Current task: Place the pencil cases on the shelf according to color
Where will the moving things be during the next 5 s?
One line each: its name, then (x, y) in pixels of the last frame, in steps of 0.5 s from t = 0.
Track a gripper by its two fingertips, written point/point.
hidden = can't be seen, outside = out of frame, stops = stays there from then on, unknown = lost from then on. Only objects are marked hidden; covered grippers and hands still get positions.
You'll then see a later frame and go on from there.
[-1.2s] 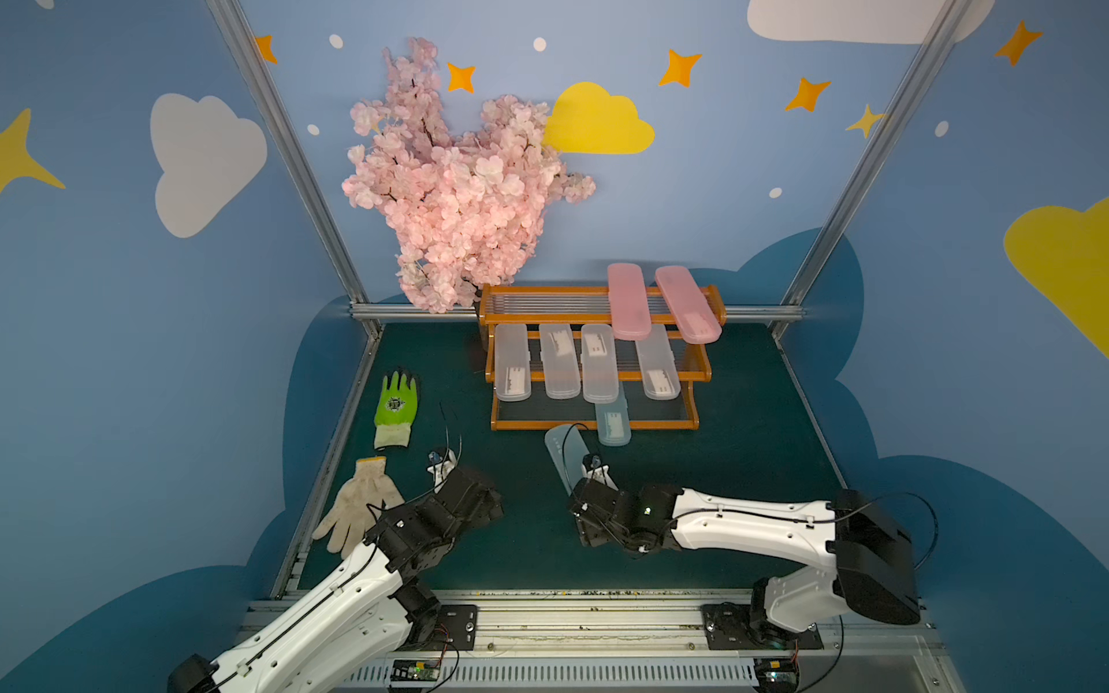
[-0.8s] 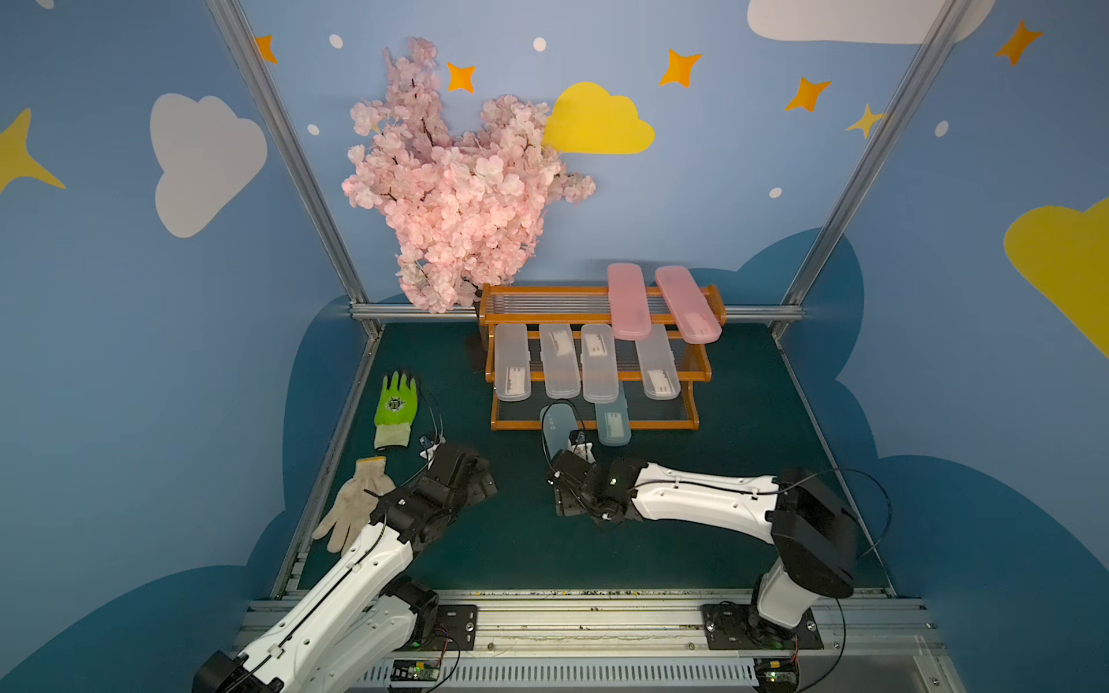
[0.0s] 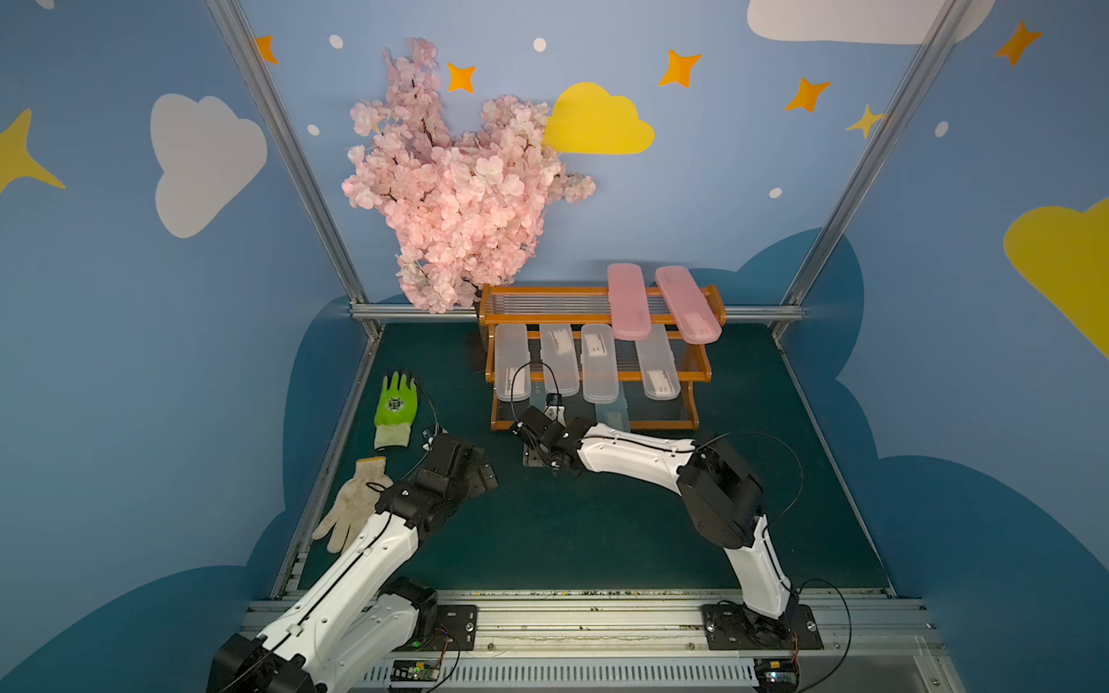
robot's left gripper: (447, 484)/(488, 465) (450, 486)/(490, 468) (451, 489)/(491, 471) (453, 497)/(493, 479) (452, 498)/(492, 480) (433, 488)/(476, 469) (418, 448)/(464, 435) (406, 443)/(451, 430) (403, 439)/(446, 428) (423, 425)/(464, 421) (424, 424)/(465, 420)
robot's right gripper: (533, 446)/(563, 447) (528, 439)/(563, 439) (538, 443)/(572, 444) (546, 461)/(559, 461) (537, 452)/(554, 450) (538, 466)/(580, 458) (659, 443)/(709, 439) (739, 440)/(787, 452) (730, 426)/(772, 437) (712, 425)/(752, 429) (711, 418)/(752, 421)

